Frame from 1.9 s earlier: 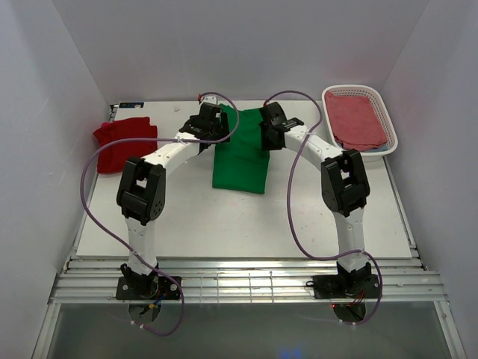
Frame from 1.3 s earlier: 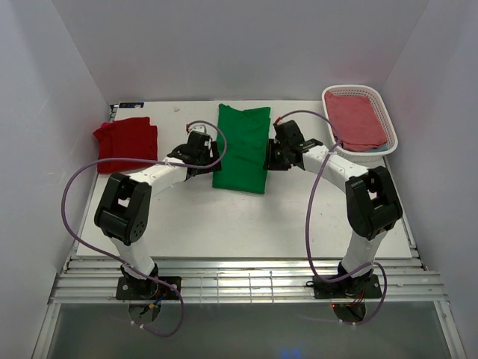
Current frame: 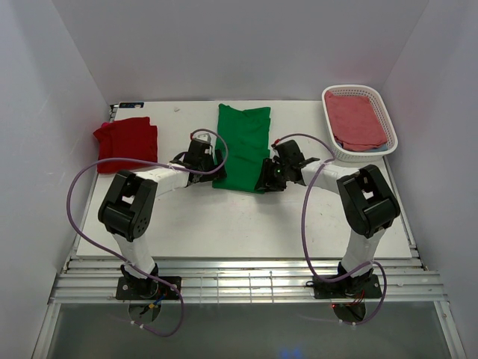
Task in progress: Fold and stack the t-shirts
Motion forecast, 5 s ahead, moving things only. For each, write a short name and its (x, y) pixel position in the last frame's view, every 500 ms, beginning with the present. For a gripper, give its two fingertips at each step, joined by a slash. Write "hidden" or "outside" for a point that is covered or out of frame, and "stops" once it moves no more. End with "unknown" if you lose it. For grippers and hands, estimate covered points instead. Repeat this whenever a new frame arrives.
green t-shirt: (242, 150) (242, 150) (242, 150) (240, 161) (238, 184) (244, 206) (244, 205) (244, 195) (245, 191) (244, 187) (244, 177)
robot's left gripper: (207, 177)/(226, 174) (210, 178)/(228, 174) (216, 181)/(224, 179) (221, 189)/(222, 189) (217, 221)/(218, 221) (223, 252)/(224, 252) (228, 228)/(229, 228) (223, 210)/(224, 210) (221, 196)/(222, 196) (223, 184)/(223, 184) (225, 171)/(226, 171)
robot's right gripper: (256, 188)/(264, 189) (256, 188)/(263, 189) (255, 187)/(263, 188) (259, 192)/(259, 192) (265, 219)/(265, 219) (270, 251)/(270, 251) (264, 232)/(264, 232) (270, 204)/(270, 204) (263, 187)/(263, 187) (264, 178)/(264, 178) (267, 171)/(267, 171)

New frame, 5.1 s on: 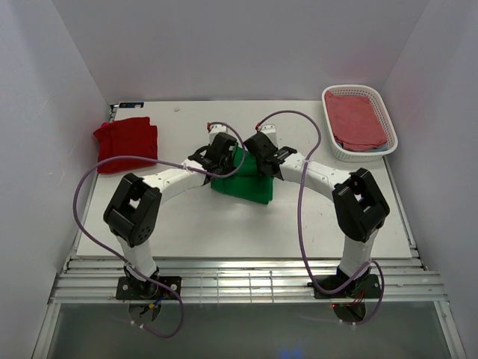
green t-shirt: (244, 175) (246, 174) (245, 173) (245, 173) (245, 173) (247, 174) (243, 173) (212, 161) (162, 135) (142, 115) (130, 134)
robot's left gripper: (225, 163)/(229, 163) (211, 138)/(232, 134) (205, 166)/(225, 163) (213, 158)/(229, 156) (218, 172)/(234, 169) (233, 174)/(248, 172) (242, 178)/(243, 178) (198, 153)/(199, 153) (157, 129)/(159, 129) (129, 112)/(131, 111) (113, 136)/(119, 133)
robot's right gripper: (269, 167)/(269, 167) (267, 141)/(275, 141) (250, 164)/(250, 164) (255, 180)/(255, 180) (255, 180)/(255, 180) (255, 181)/(255, 181) (257, 183)/(261, 183) (265, 177)/(269, 177) (271, 193)/(275, 192) (271, 193)/(276, 193) (278, 198)/(283, 197)

